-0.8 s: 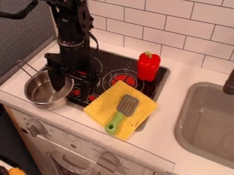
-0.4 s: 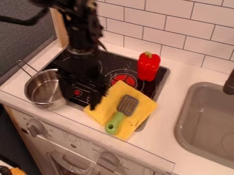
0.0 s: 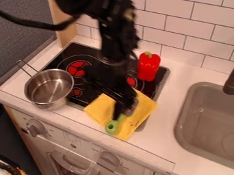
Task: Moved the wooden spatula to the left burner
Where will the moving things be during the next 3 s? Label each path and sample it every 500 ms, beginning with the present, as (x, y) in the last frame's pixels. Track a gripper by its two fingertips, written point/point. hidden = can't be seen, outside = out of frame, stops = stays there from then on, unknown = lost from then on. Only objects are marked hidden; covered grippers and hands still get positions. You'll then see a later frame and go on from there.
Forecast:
gray spatula with green handle: (122, 113) (122, 113) (120, 113) (113, 98) (97, 77) (80, 57) (70, 45)
black robot gripper: (92, 103)/(116, 119) (95, 115)/(118, 131) (97, 123)/(113, 134) (93, 110)/(106, 117) (79, 88)/(92, 93) (64, 68)/(76, 72) (55, 56)/(67, 58)

